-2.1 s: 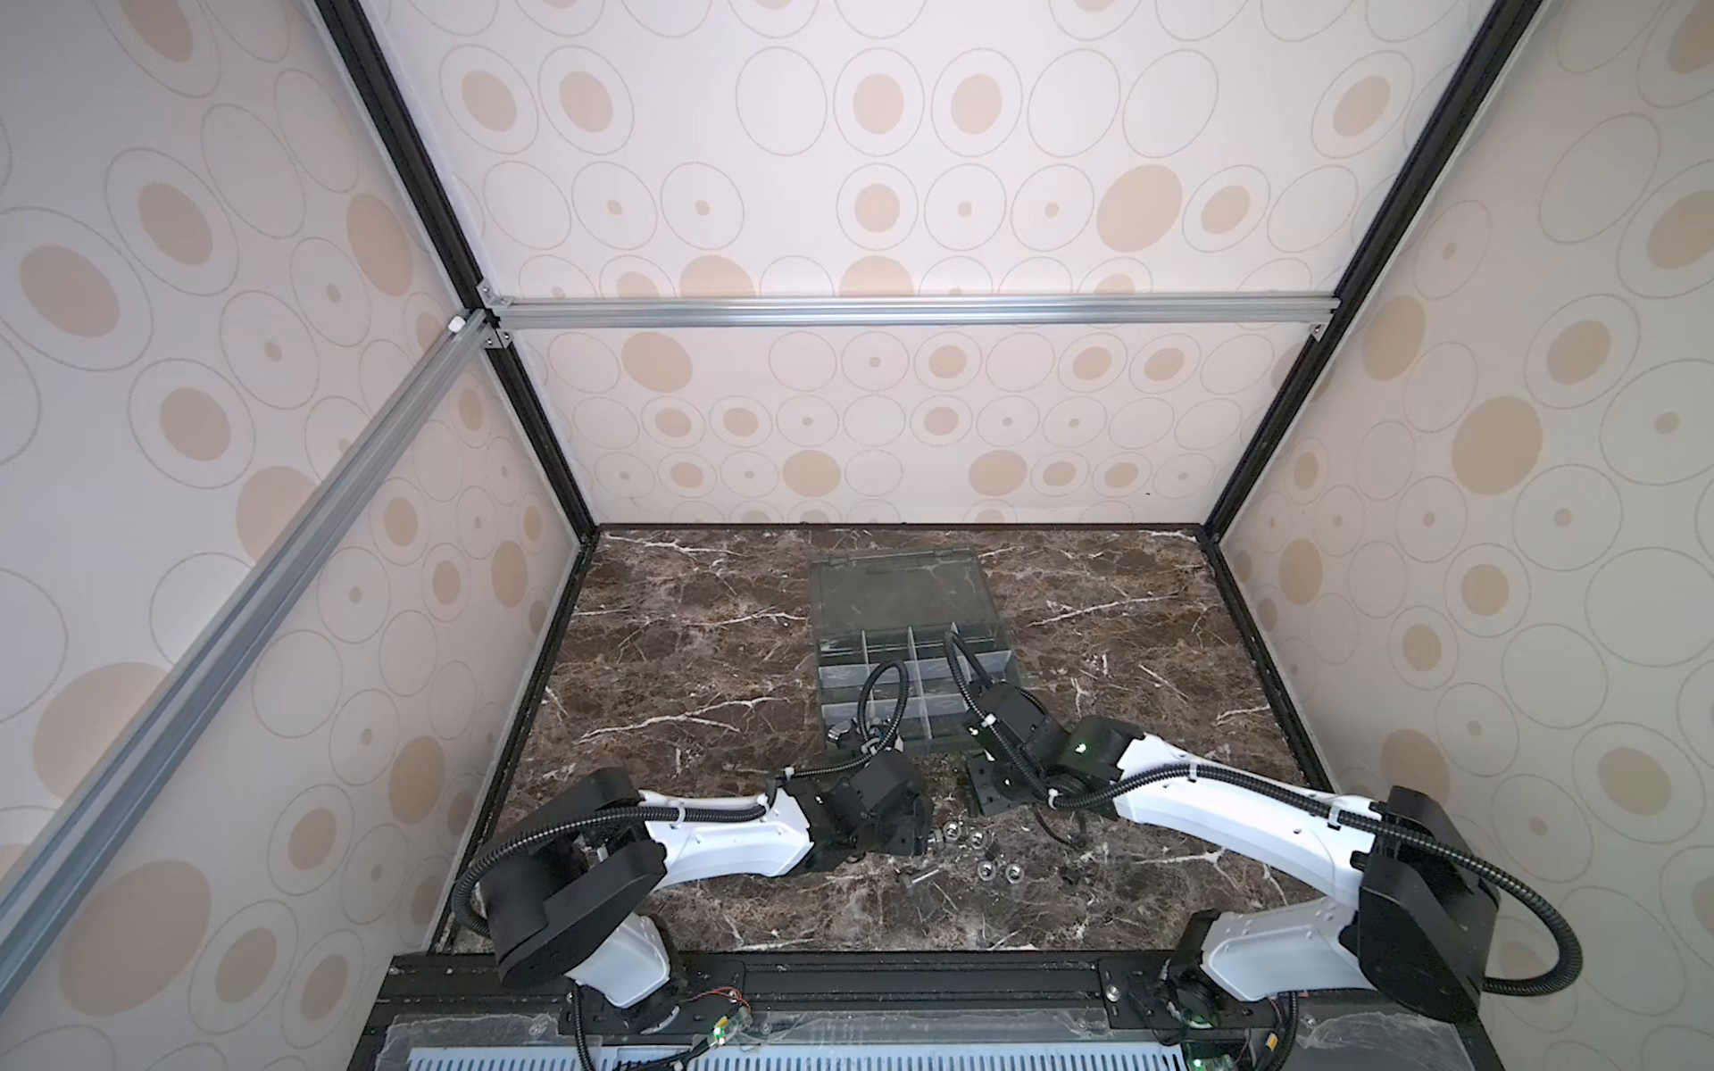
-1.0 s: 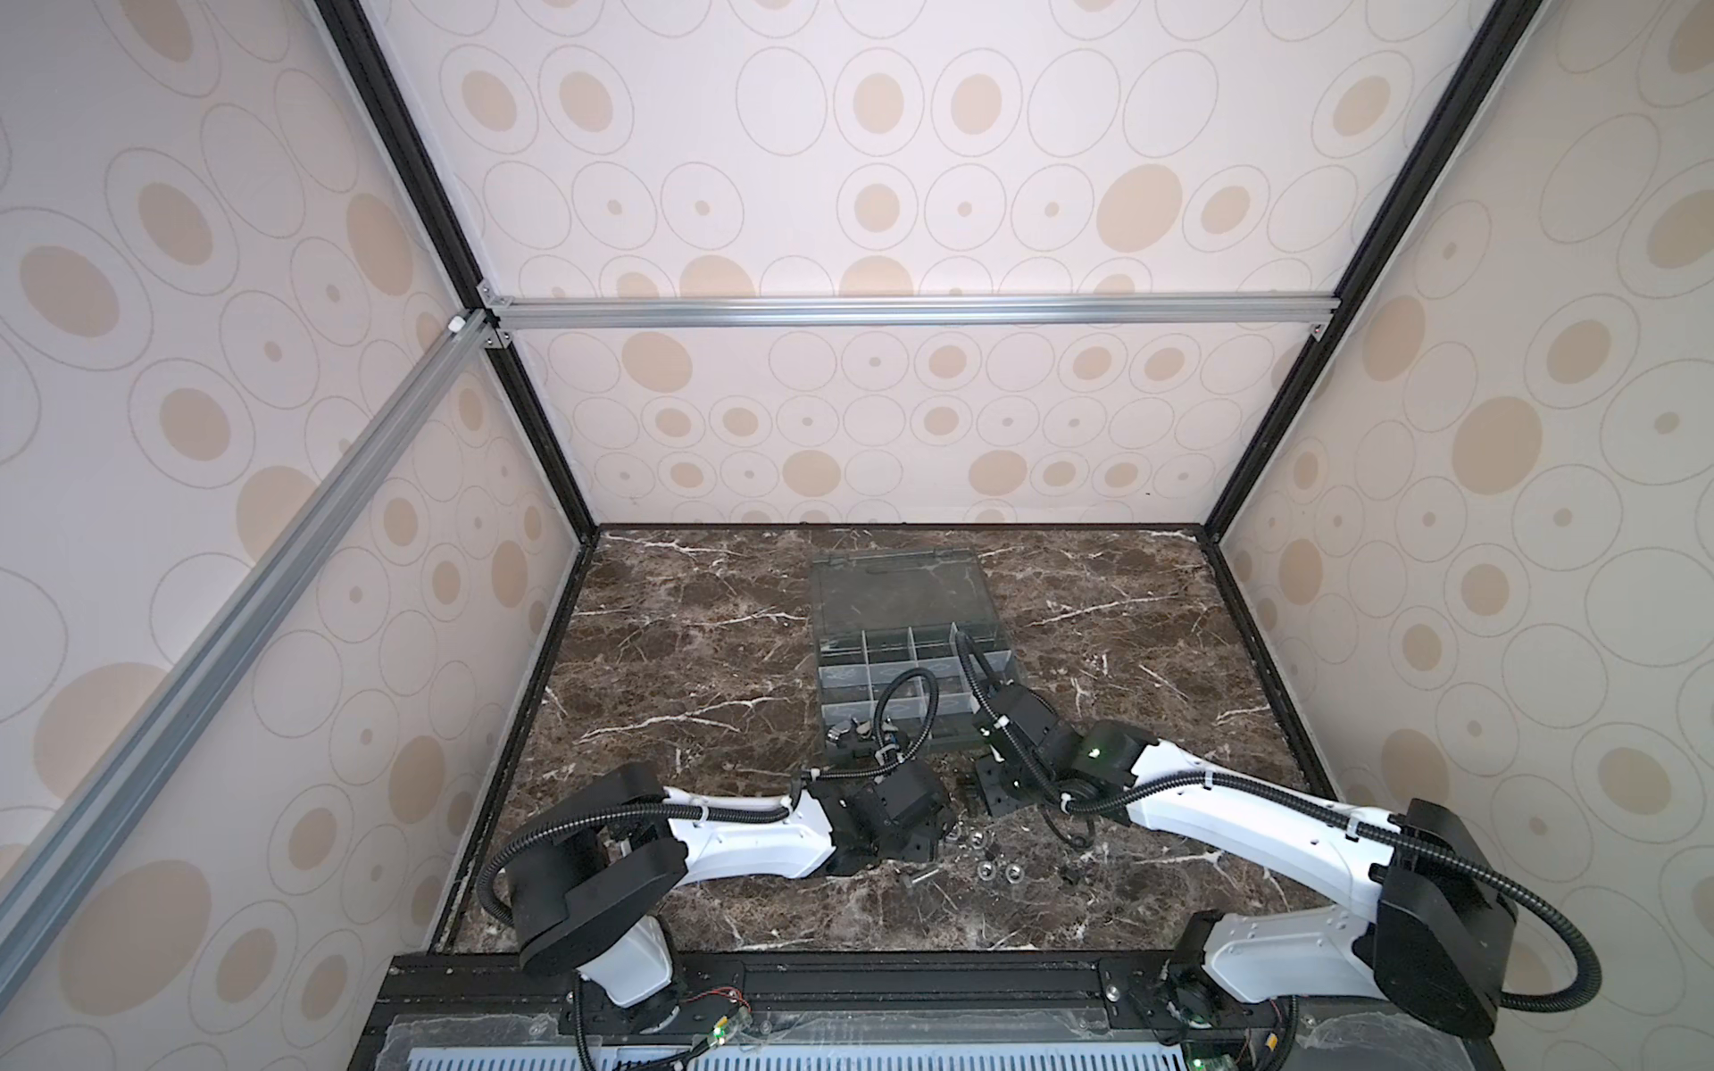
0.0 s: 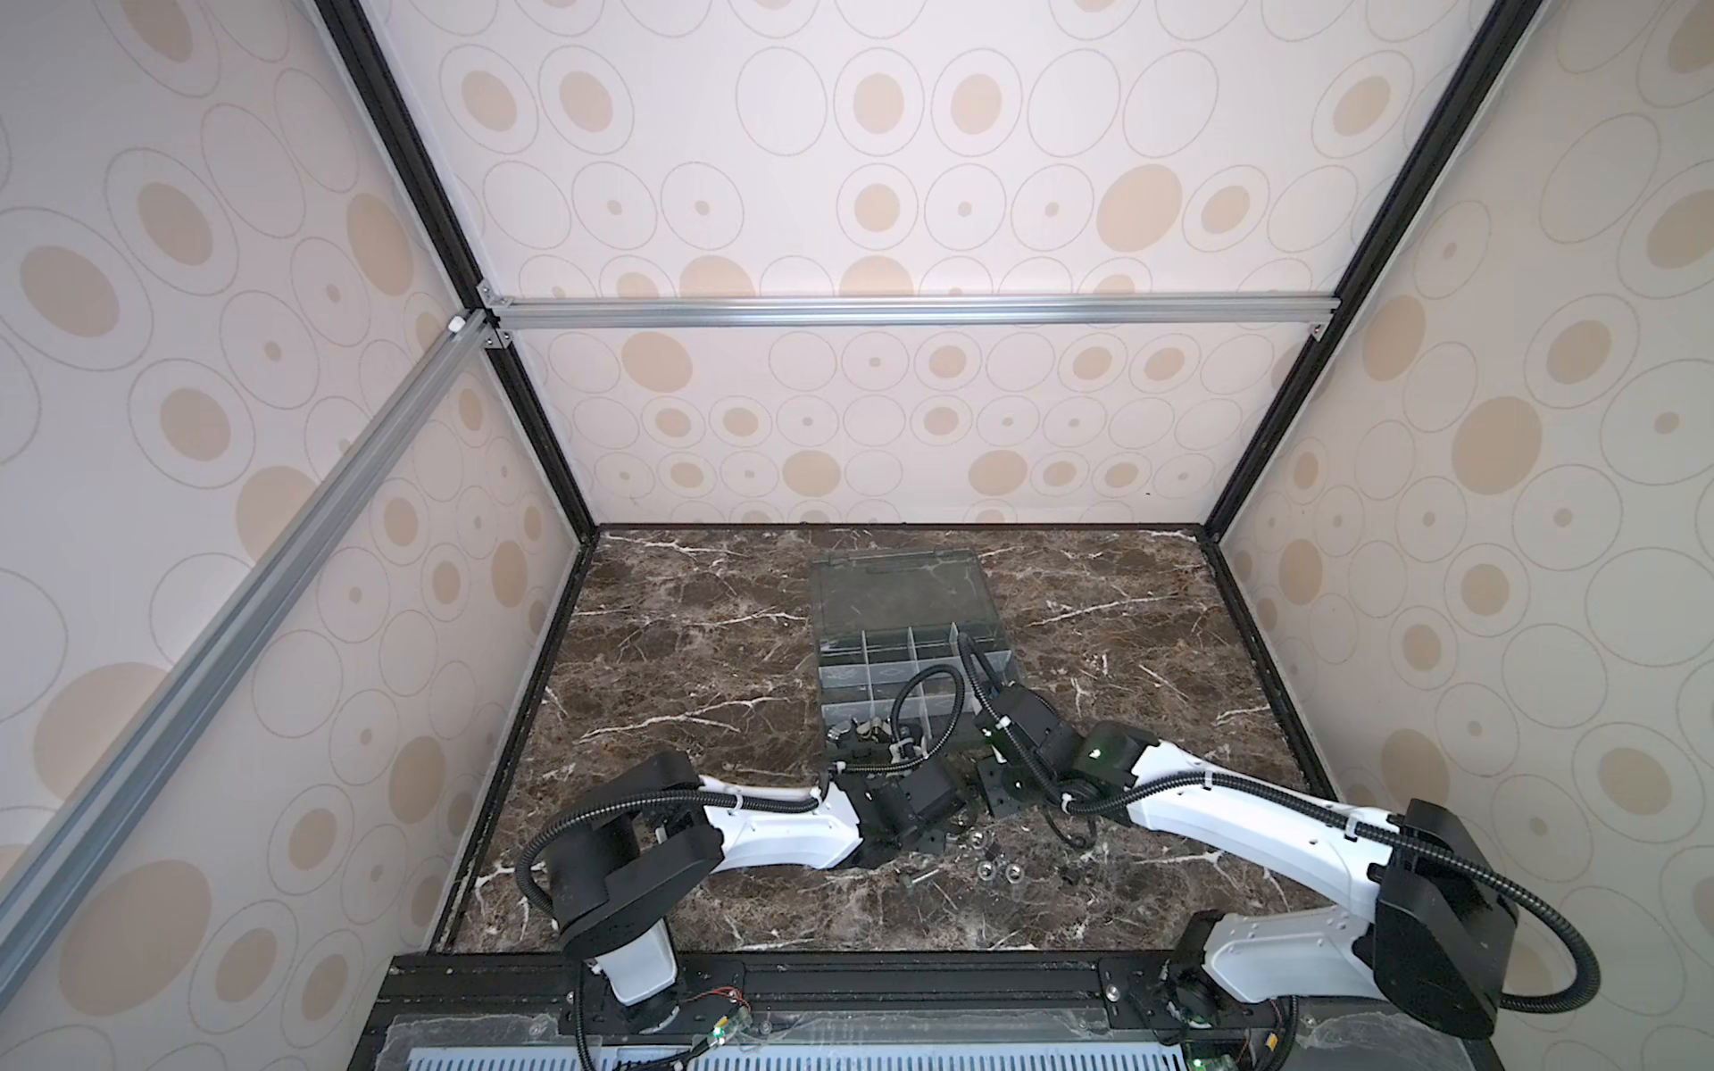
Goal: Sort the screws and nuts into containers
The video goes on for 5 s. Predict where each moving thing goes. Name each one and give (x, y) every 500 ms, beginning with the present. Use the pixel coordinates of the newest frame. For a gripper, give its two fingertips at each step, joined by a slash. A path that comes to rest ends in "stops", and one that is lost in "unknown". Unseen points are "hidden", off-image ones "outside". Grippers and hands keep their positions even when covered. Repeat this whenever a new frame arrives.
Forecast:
robot's left gripper: (905, 818)/(939, 819) (898, 808)/(931, 810) (866, 706)/(898, 704) (833, 676)/(864, 674) (826, 671)/(868, 669) (803, 691)/(849, 687) (772, 740)/(819, 732) (766, 758)/(813, 749) stops
robot's right gripper: (982, 779)/(1003, 772) (1000, 759)/(1021, 753) (1016, 760)/(1038, 755) (1024, 769)/(1046, 764) (1021, 768)/(1044, 763) (987, 792)/(1014, 784) (930, 840)/(966, 827) (912, 848)/(948, 837) (895, 853)/(930, 841) stops

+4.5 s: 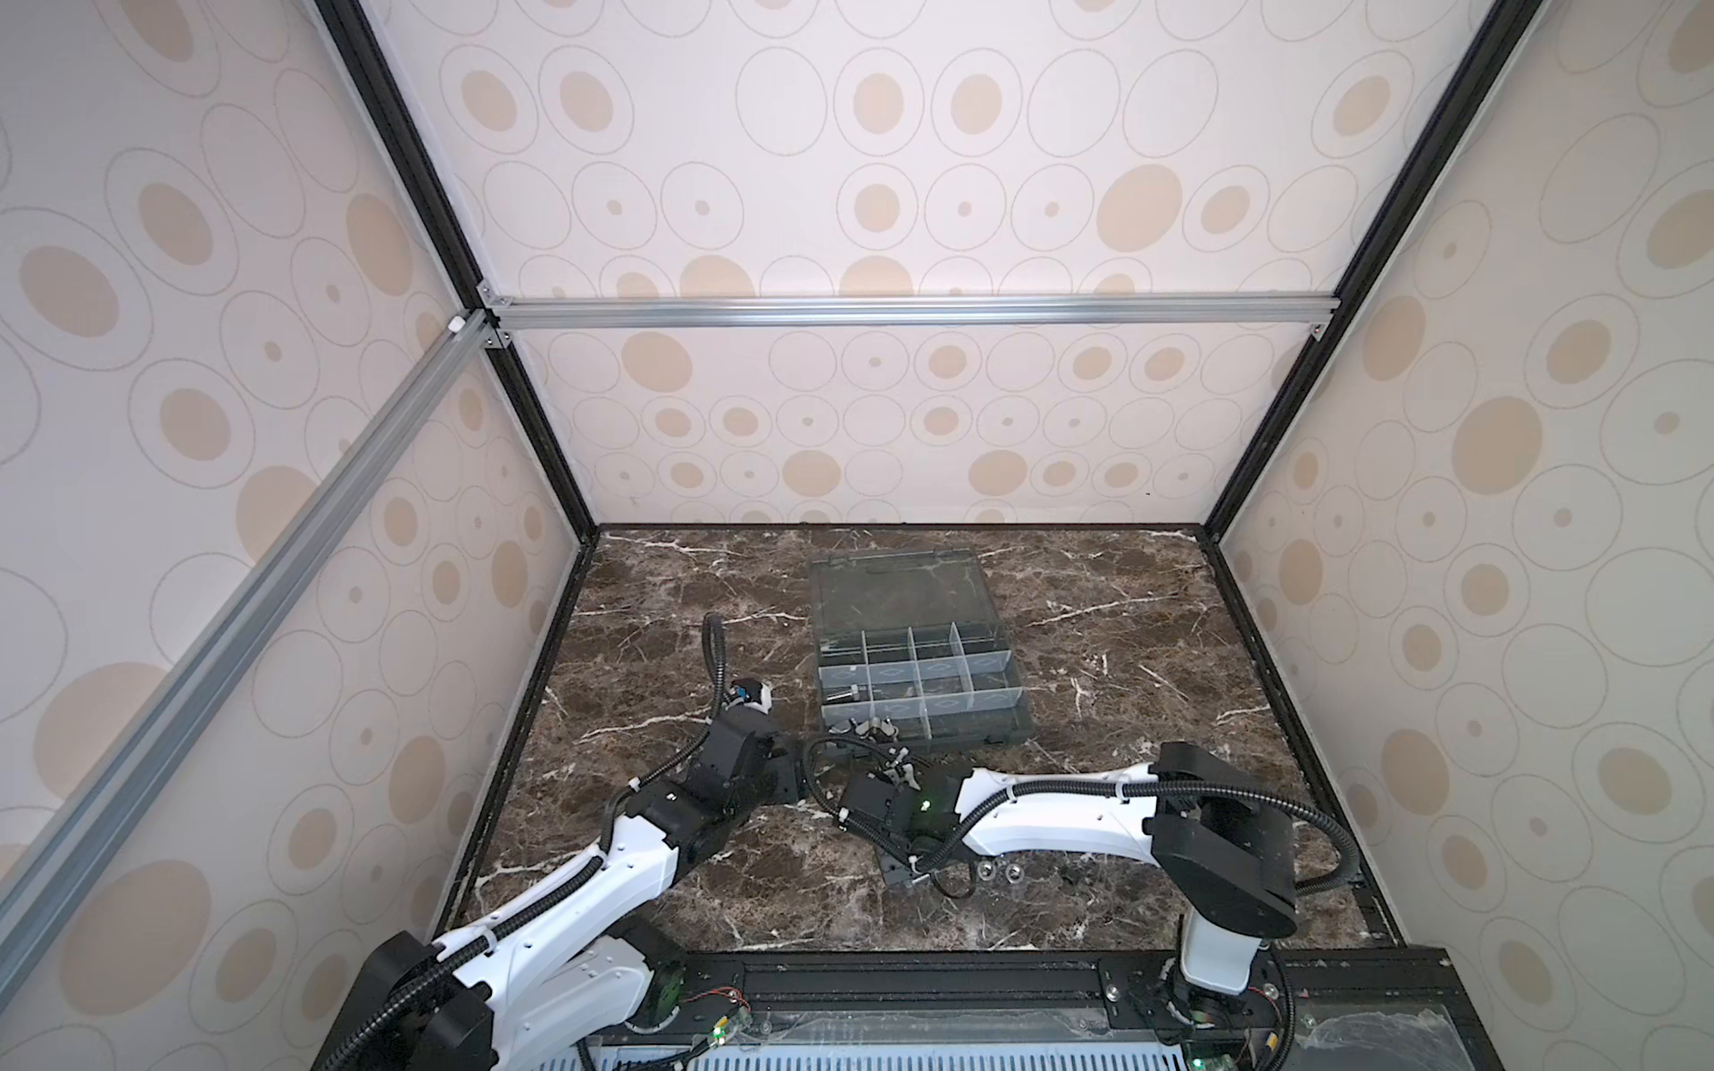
robot's left gripper: (766, 762)/(814, 753) (766, 762)/(813, 753) (766, 763)/(813, 753) (765, 765)/(812, 756) (765, 765)/(813, 755) (764, 764)/(812, 754) (765, 769)/(811, 757) (766, 777)/(811, 764) (767, 780)/(812, 767) (770, 784)/(814, 771) (792, 795)/(833, 788)
robot's right gripper: (893, 858)/(928, 846) (891, 856)/(924, 845) (890, 856)/(922, 844) (889, 856)/(923, 843) (887, 856)/(920, 843) (881, 813)/(913, 801) (836, 683)/(867, 674) (831, 691)/(864, 681) (830, 689)/(864, 680) (856, 689)/(893, 679) (912, 730)/(950, 720)

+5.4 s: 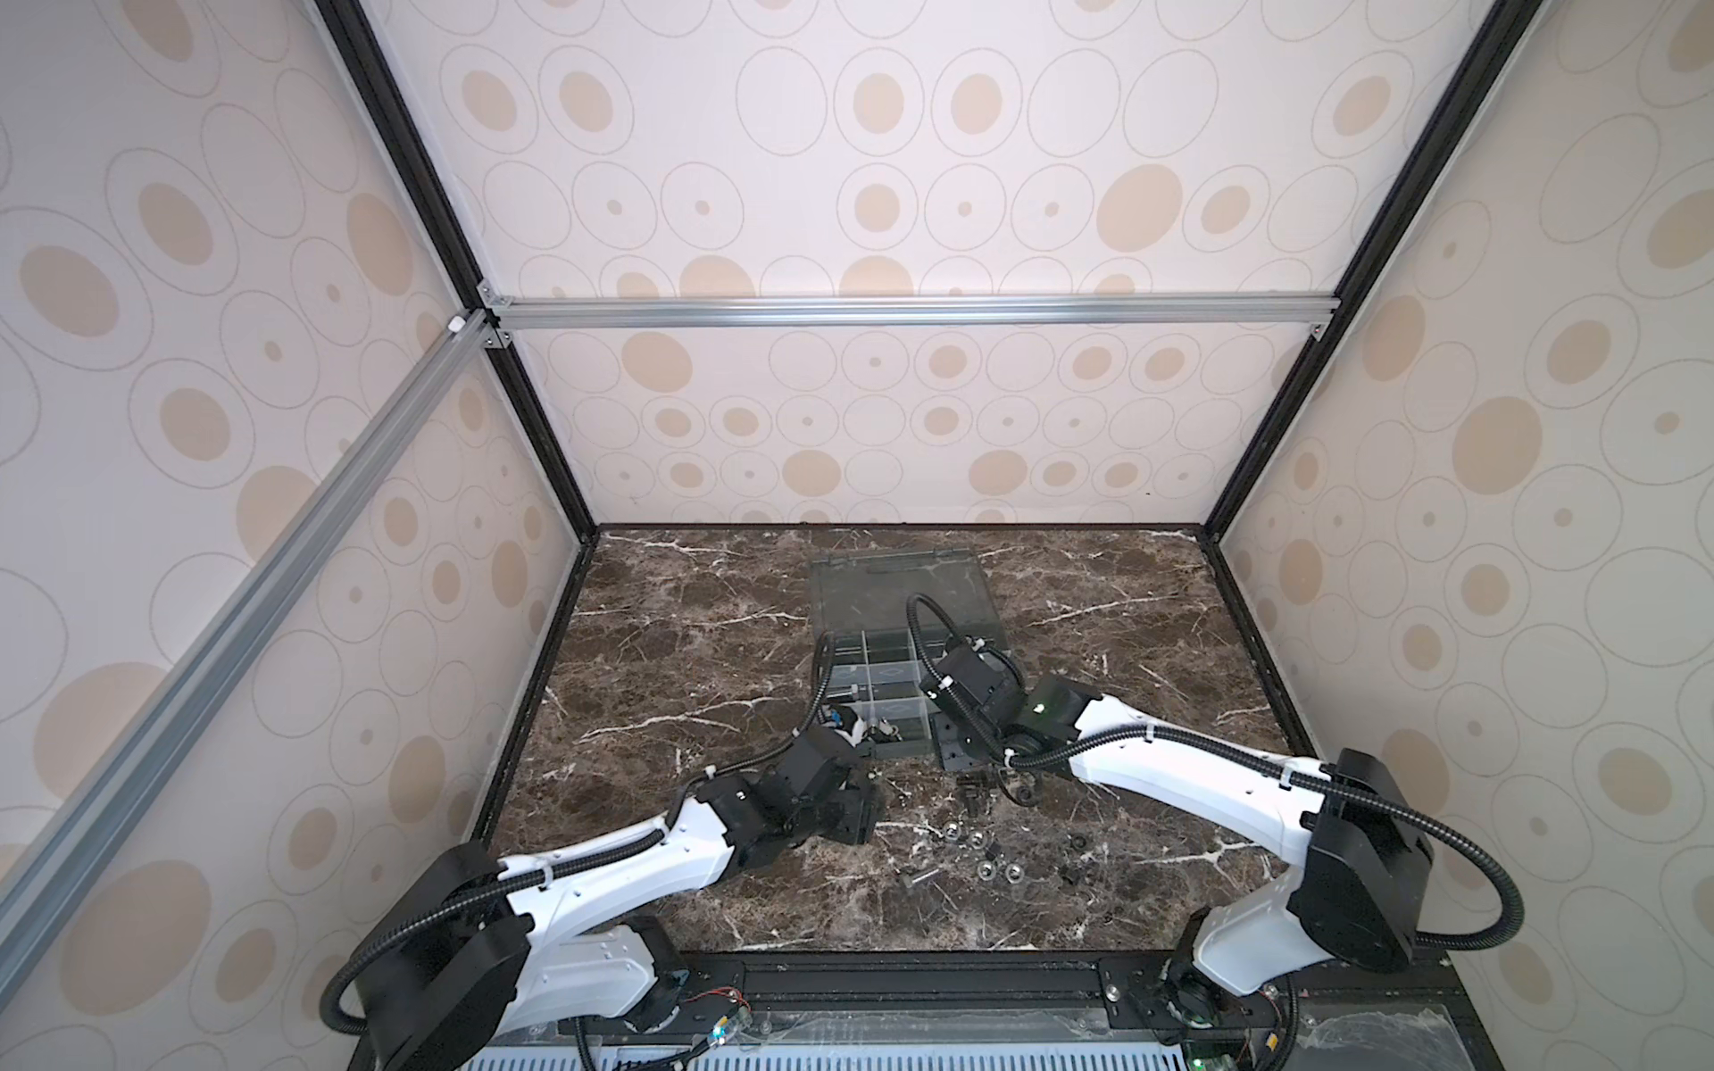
robot's left gripper: (844, 797)/(885, 806) (889, 797)/(924, 820) (901, 796)/(932, 822) (914, 820)/(938, 845) (922, 856)/(941, 879) (924, 871)/(937, 888) (930, 874)/(935, 881) (907, 774)/(912, 780) (859, 669)/(865, 674) (850, 663)/(855, 668) (843, 657)/(864, 676)
robot's right gripper: (939, 736)/(978, 728) (975, 738)/(1016, 733) (988, 745)/(1029, 741) (1009, 746)/(1052, 743) (1051, 740)/(1096, 743) (1064, 743)/(1110, 747) (1070, 747)/(1116, 751) (1071, 747)/(1118, 751) (1079, 753)/(1126, 759) stops

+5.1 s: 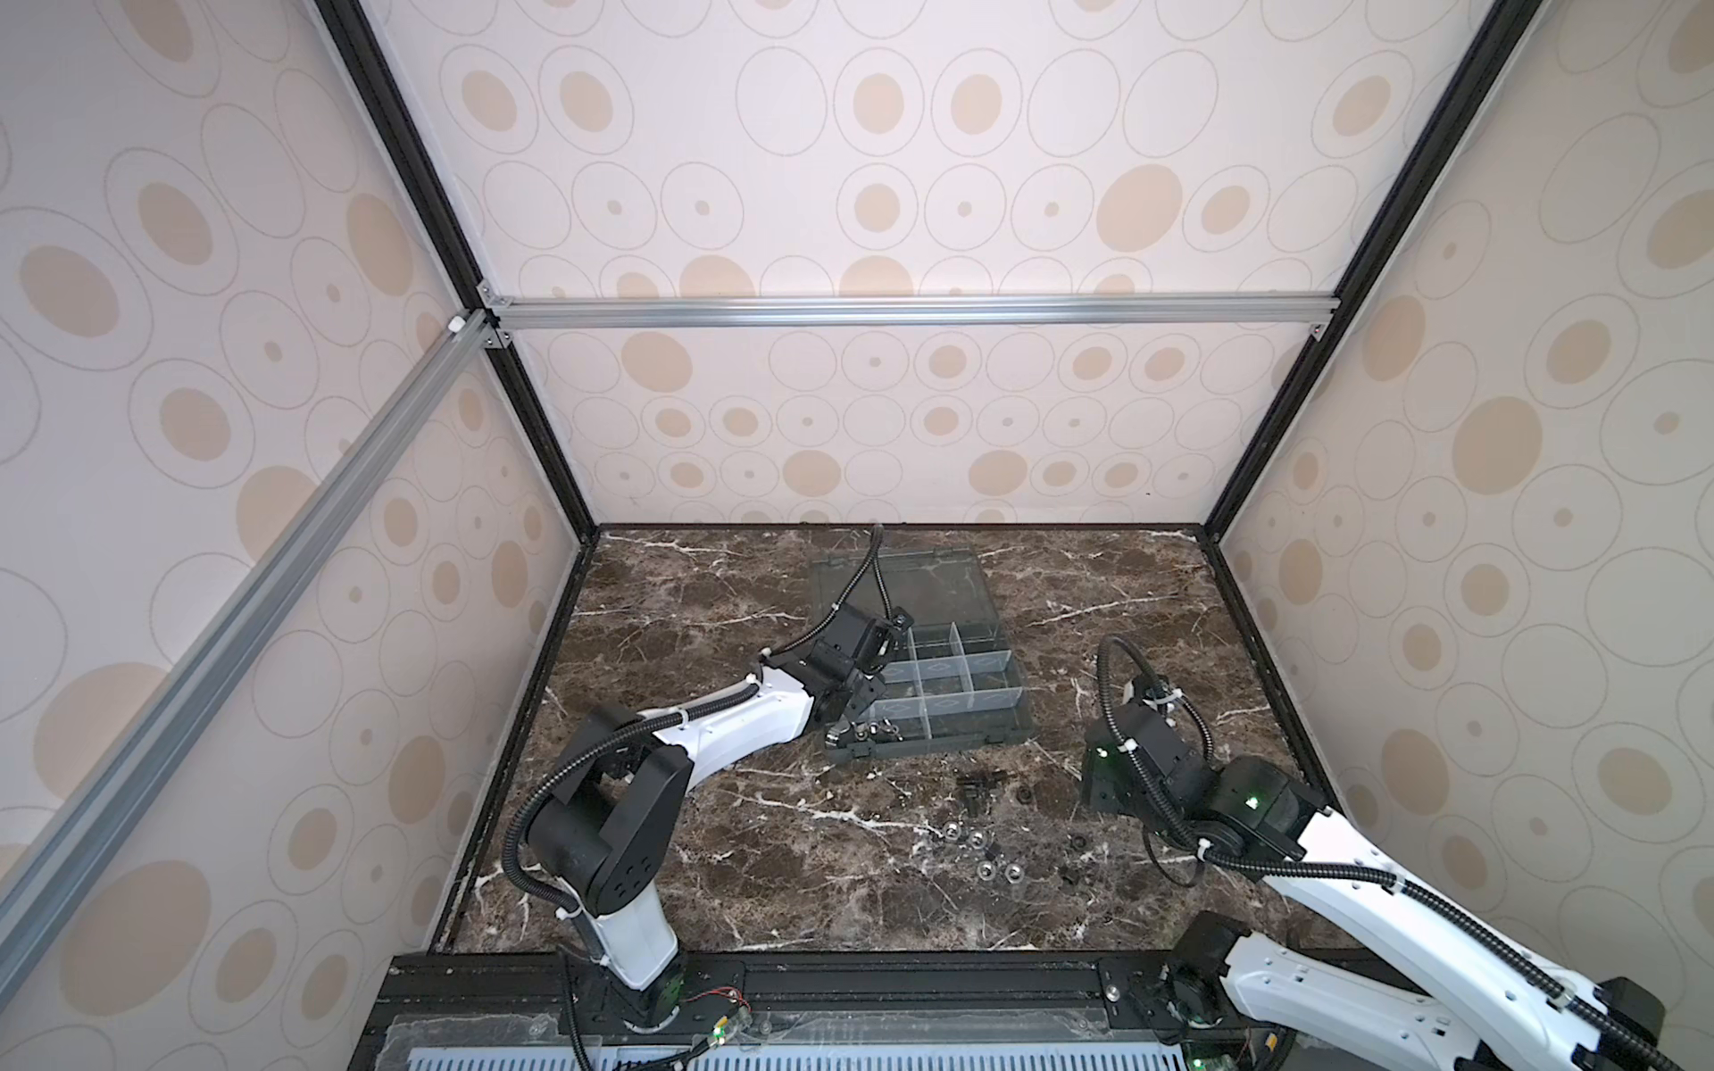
robot's left gripper: (843, 658)/(864, 677) (835, 661)/(863, 677) (816, 690)/(850, 701) (801, 707)/(839, 714) (793, 710)/(833, 715) (779, 718)/(822, 721) (778, 725)/(821, 727) stops
robot's right gripper: (1086, 760)/(1133, 767) (1080, 757)/(1127, 763) (1055, 754)/(1100, 759) (1039, 764)/(1082, 768) (1010, 780)/(1052, 781) (962, 800)/(1000, 794) (947, 822)/(979, 814) (937, 831)/(962, 823) (943, 835)/(961, 829) (940, 831)/(953, 827) (932, 821)/(945, 816)

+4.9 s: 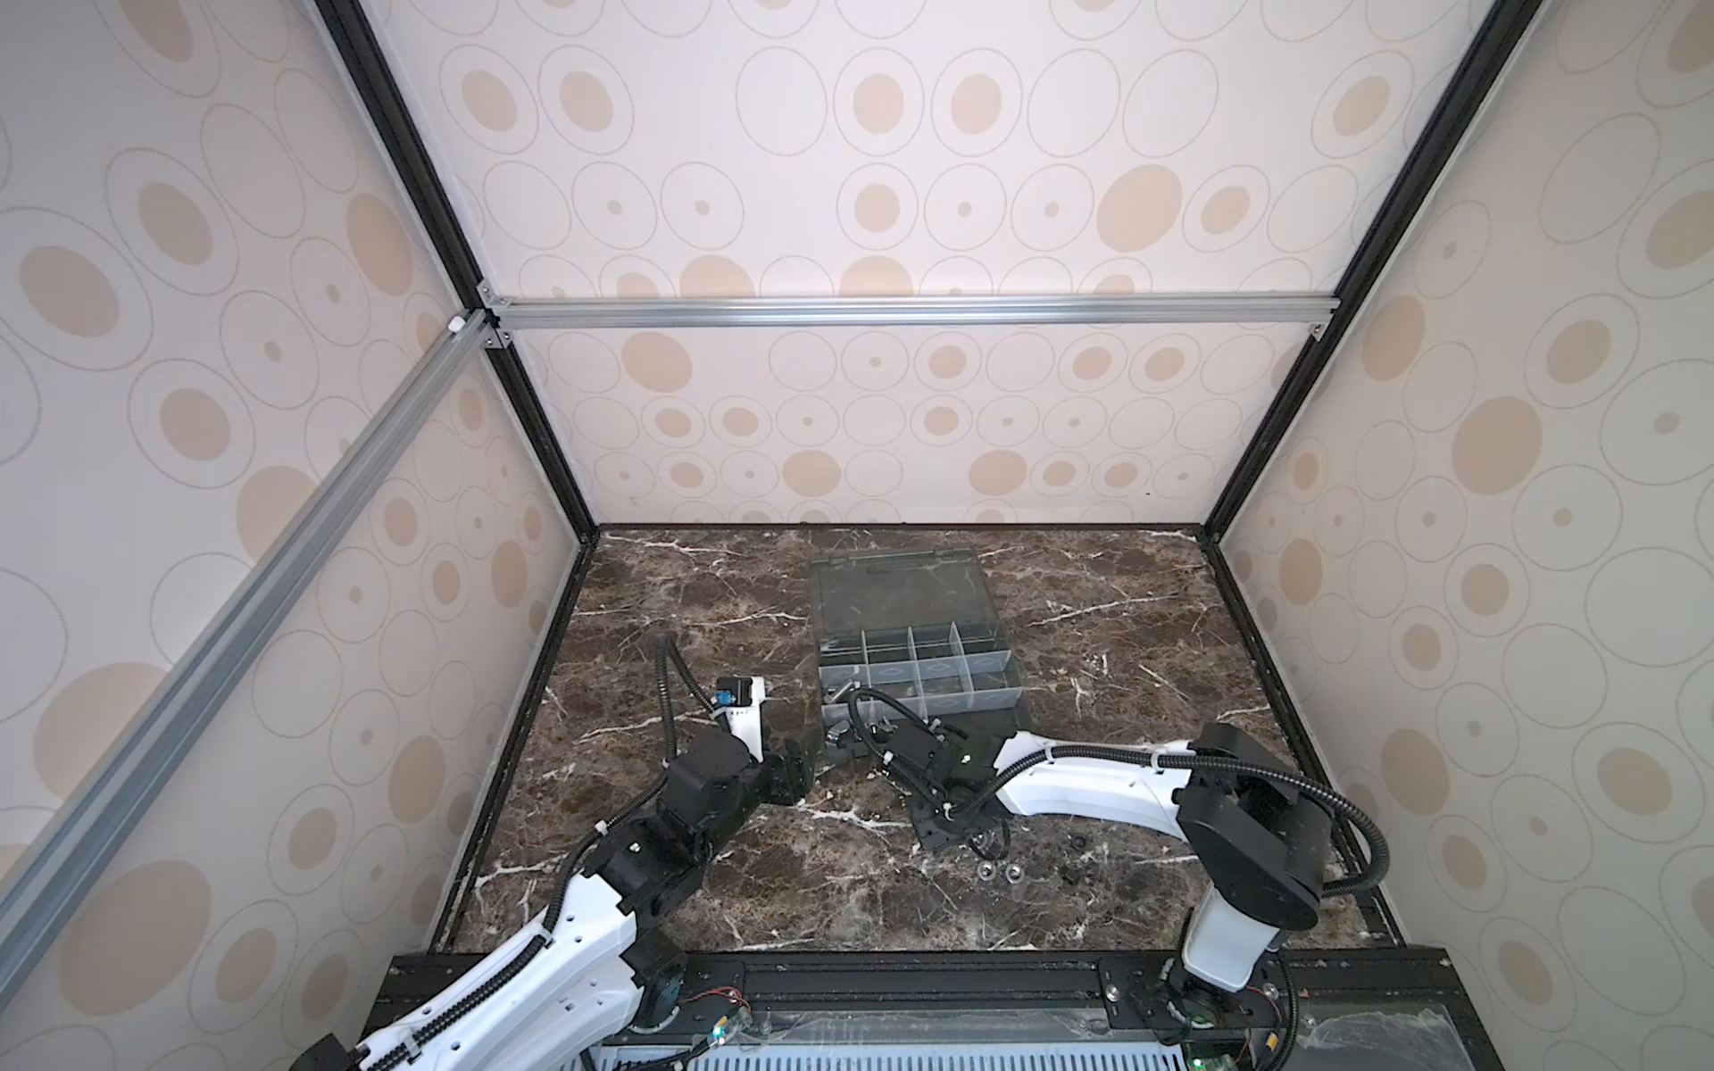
robot's left gripper: (775, 732)/(818, 731) (777, 735)/(819, 735) (780, 735)/(821, 734) (781, 737)/(822, 735) (781, 741)/(821, 738) (782, 742)/(821, 738) (782, 744)/(821, 739) (791, 748)/(829, 745) (828, 756)/(864, 757) (901, 777)/(939, 788) (932, 788)/(968, 804)
robot's right gripper: (935, 827)/(948, 823) (906, 753)/(919, 749) (904, 701)/(917, 697) (893, 686)/(905, 682) (886, 677)/(898, 674) (888, 688)/(899, 685) (882, 690)/(906, 684) (901, 684)/(928, 677) (965, 716)/(995, 711) (1006, 735)/(1038, 732) (1023, 747)/(1056, 746)

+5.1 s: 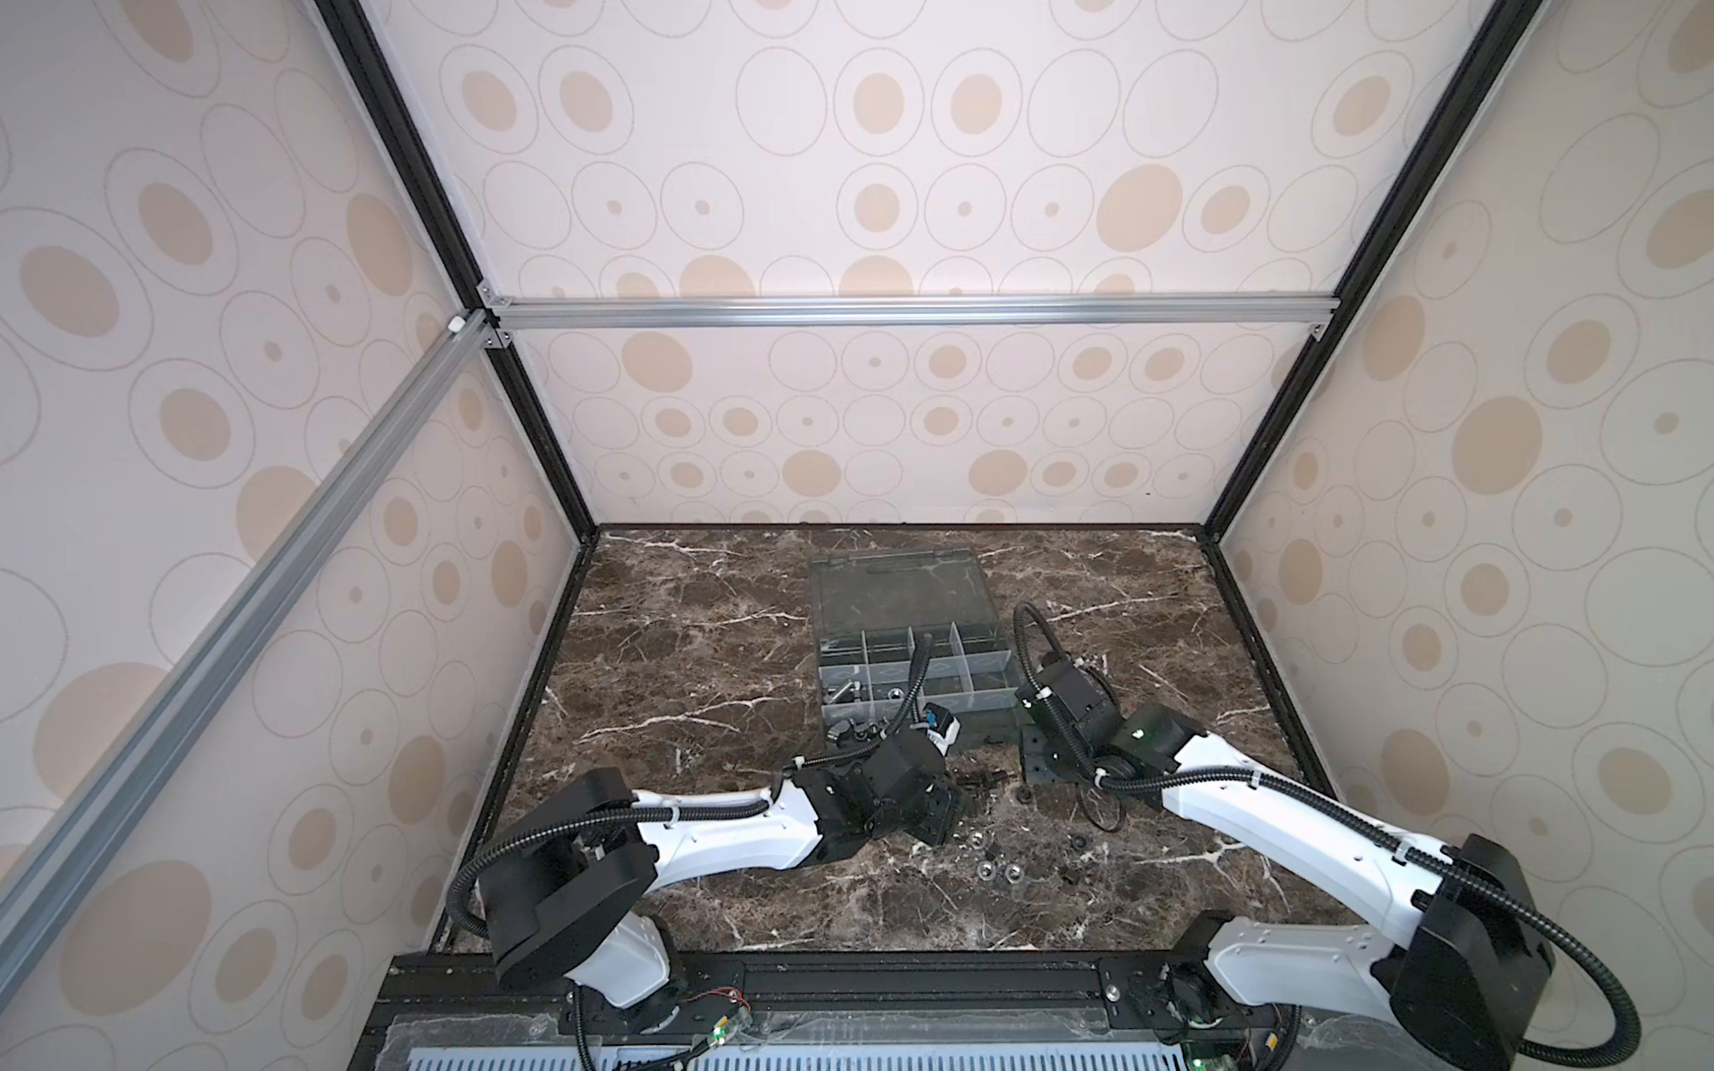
robot's left gripper: (933, 789)/(970, 805) (952, 791)/(987, 810) (963, 816)/(993, 836) (963, 824)/(991, 844) (965, 827)/(991, 846) (963, 830)/(984, 846) (963, 828)/(982, 842) (969, 826)/(981, 835) (956, 804)/(969, 812) (893, 698)/(906, 702) (886, 671)/(899, 674)
robot's right gripper: (1024, 749)/(1057, 748) (1036, 755)/(1069, 755) (1042, 760)/(1076, 761) stops

